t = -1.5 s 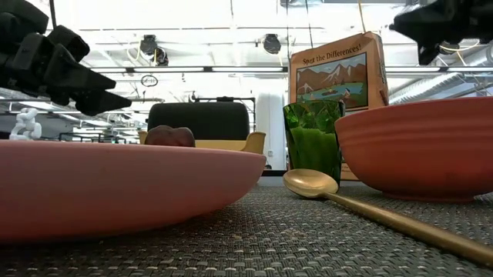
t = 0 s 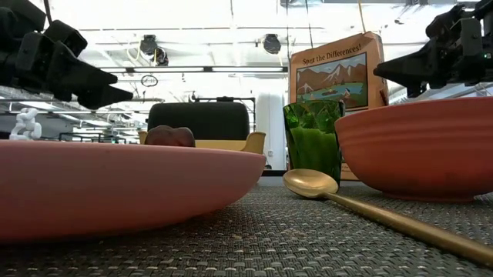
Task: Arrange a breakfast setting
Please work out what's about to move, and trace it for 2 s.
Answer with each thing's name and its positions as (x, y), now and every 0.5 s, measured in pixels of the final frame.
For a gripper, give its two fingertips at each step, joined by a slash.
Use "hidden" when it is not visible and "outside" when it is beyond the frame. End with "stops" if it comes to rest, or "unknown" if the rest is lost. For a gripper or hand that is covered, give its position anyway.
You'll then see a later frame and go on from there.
robot's left gripper: (134, 98)/(118, 81) (131, 76)/(114, 54) (130, 70)/(113, 46) stops

